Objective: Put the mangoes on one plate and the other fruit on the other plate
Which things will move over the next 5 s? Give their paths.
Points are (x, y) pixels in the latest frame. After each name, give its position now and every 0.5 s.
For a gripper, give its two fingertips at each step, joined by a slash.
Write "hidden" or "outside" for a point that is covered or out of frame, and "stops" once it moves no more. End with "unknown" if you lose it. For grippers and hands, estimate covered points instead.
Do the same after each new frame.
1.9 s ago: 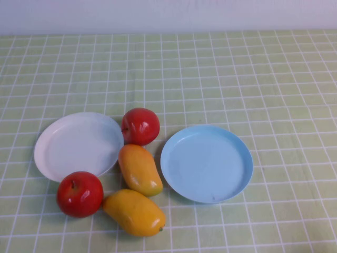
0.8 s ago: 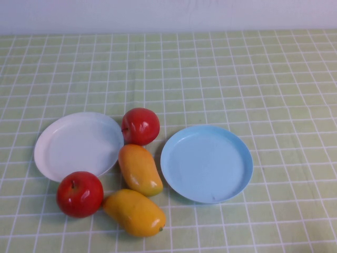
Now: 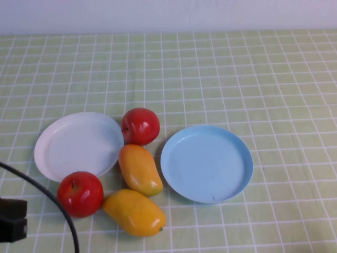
red apple: (80, 194) (80, 194) (80, 194) (80, 194) (80, 194) (78, 197) (77, 189) (76, 149) (81, 147) (87, 144) (94, 138)
robot's left gripper: (17, 212)/(17, 212) (68, 192)/(68, 192) (58, 163)/(87, 188) (60, 171)/(91, 191) (66, 174)/(97, 190) (67, 179)/(98, 192) (67, 182)/(94, 193) (57, 139)/(84, 145) (47, 129)/(80, 138) (67, 102)/(101, 111) (129, 106)/(156, 118)

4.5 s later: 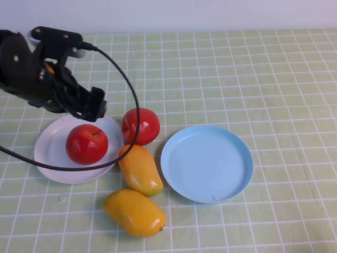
red apple: (87, 144) (94, 138) (101, 133) (103, 128) stops
red apple: (141, 126) (141, 126) (142, 126) (142, 111) (108, 106) (52, 134) (54, 146) (54, 135) (55, 142) (56, 140) (58, 127)
robot's left gripper: (67, 102)/(101, 111) (129, 106)/(156, 118) (132, 110)/(158, 123) (135, 110)/(156, 122) (109, 64)/(135, 76) (28, 126)/(58, 132) (40, 140)/(69, 143) (34, 121)/(65, 122) (35, 114)/(65, 121) (38, 150)/(69, 148) (36, 97)/(67, 99)

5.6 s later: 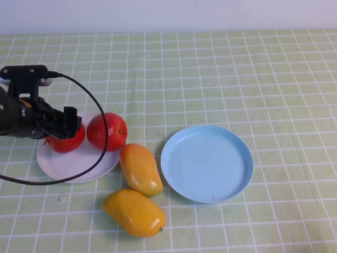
red apple: (65, 133) (70, 147) (63, 145) (54, 140) (51, 142) (48, 143) stops
robot's left gripper: (48, 124)/(77, 125) (43, 158)/(74, 159) (32, 123)/(63, 125) (0, 157)/(1, 157) outside outside outside outside stops

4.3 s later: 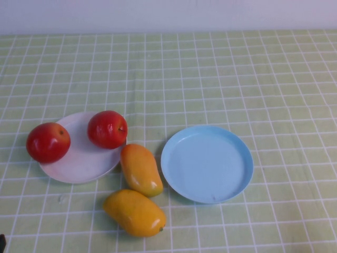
yellow mango: (134, 213) (134, 213) (134, 213) (134, 213) (134, 212) (146, 191) (191, 127) (196, 147) (199, 159) stops
orange-blushed mango: (141, 170) (141, 170) (141, 170) (141, 170) (142, 167) (142, 164) (140, 164) (140, 164) (142, 157) (148, 138) (154, 120)
robot's right gripper: outside outside (283, 183)/(283, 183) (147, 229)/(166, 193) (124, 233)/(140, 198) (125, 222)/(138, 194) (186, 139)/(213, 131) (182, 161)/(213, 153) (144, 139)/(180, 128) (124, 171)/(155, 155) (128, 173)/(154, 158)

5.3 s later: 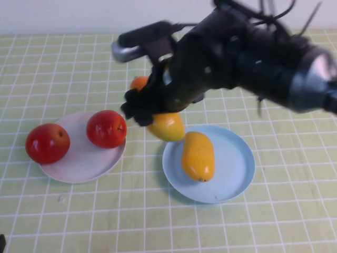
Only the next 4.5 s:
yellow mango: (198, 156) (192, 155) (185, 154) (183, 154) stops
orange-blushed mango: (157, 109) (191, 128) (225, 147) (225, 154) (226, 158) stops
robot's right gripper: (137, 115)/(168, 102) (217, 147)/(248, 144) (212, 148)/(245, 146) (257, 136)/(264, 135) (327, 188)/(327, 188) outside outside outside outside outside

